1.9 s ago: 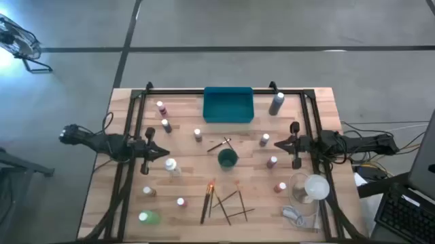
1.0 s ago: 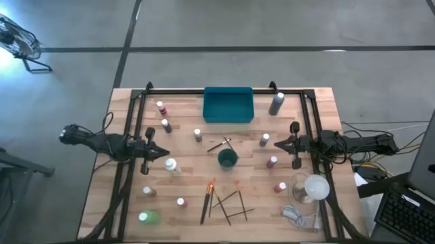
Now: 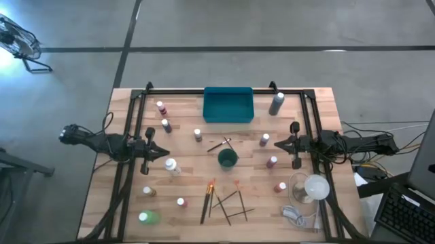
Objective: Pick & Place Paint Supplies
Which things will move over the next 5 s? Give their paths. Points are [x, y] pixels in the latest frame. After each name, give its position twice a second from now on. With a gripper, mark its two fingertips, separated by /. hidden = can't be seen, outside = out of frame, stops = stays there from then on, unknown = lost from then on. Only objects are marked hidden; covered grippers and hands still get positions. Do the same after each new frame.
robot's right gripper: [274, 144]/[274, 144] [274, 144]/[274, 144] [276, 140]/[276, 140] [328, 104]/[328, 104] [282, 99]/[282, 99] [253, 96]/[253, 96] [238, 89]/[238, 89] [229, 93]/[230, 92] [224, 108]/[229, 102] [217, 119]/[222, 114] [214, 127]/[220, 122]

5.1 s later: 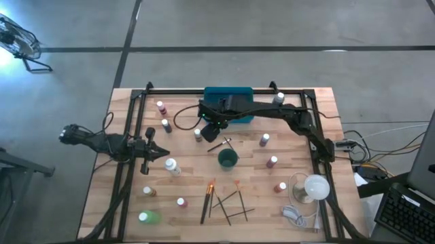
robot's right gripper: [213, 130]/[219, 124] [216, 134]/[220, 130] [219, 134]/[225, 129] [219, 133]/[224, 128] [218, 133]/[224, 128] [218, 134]/[223, 129] [218, 134]/[224, 130] [218, 134]/[224, 129] [216, 134]/[222, 130] stops

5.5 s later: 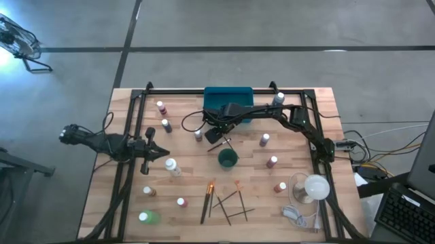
thin dark paintbrush: [231, 146] [231, 146] [231, 142] [226, 138] [223, 143] [225, 150] [227, 152] [225, 152] stops
robot's right gripper: [218, 135]/[223, 131] [220, 134]/[221, 133] [219, 130]/[219, 130] [217, 110]/[217, 110] [226, 124]/[226, 124] [221, 147]/[221, 147] [233, 148]/[233, 148] [224, 148]/[224, 148] [220, 148]/[220, 148] stops

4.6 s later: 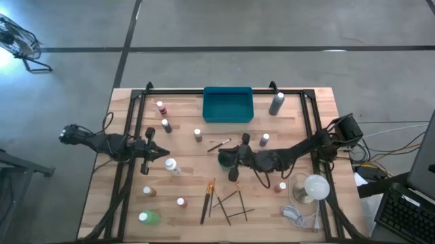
robot's right gripper: [218, 149]/[218, 149] [219, 150]/[219, 150] [219, 150]/[219, 150] [219, 150]/[219, 150] [219, 151]/[220, 149] [221, 148]/[224, 141] [228, 139]/[230, 132] [227, 136]/[229, 131] [227, 131]/[228, 128] [227, 127]/[228, 126] [237, 158]/[237, 153]

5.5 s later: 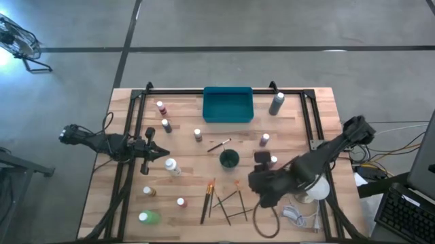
slim black paintbrush: [226, 199] [226, 199] [226, 199] [226, 199] [226, 197] [225, 195] [226, 191] [230, 177] [228, 138] [231, 139] [233, 141]
fine-tipped paintbrush: [239, 213] [239, 213] [239, 213] [239, 213] [239, 213] [239, 213] [239, 214] [240, 216] [241, 220] [243, 226] [244, 231]
robot's right gripper: [250, 182]/[250, 176] [250, 191]/[248, 184] [246, 191]/[244, 185] [243, 193]/[240, 187] [244, 191]/[242, 185] [242, 190]/[241, 188] [242, 190]/[242, 190] [246, 169]/[246, 169] [249, 121]/[249, 121] [243, 127]/[243, 127] [245, 127]/[245, 127]

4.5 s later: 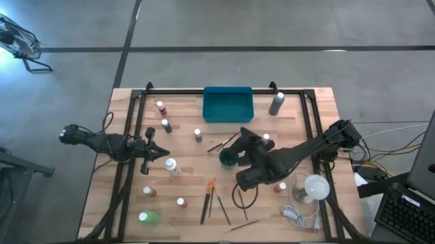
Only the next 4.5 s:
slim black paintbrush: [231, 139] [233, 141] [236, 143] [237, 144] [237, 146] [235, 149] [233, 153] [231, 155] stops
robot's right gripper: [243, 127]/[243, 127] [245, 127]/[245, 127] [245, 132]/[245, 132] [248, 132]/[248, 132] [247, 134]/[247, 134] [243, 139]/[243, 139] [239, 143]/[239, 143] [235, 145]/[235, 145] [234, 147]/[234, 147] [233, 148]/[233, 148]

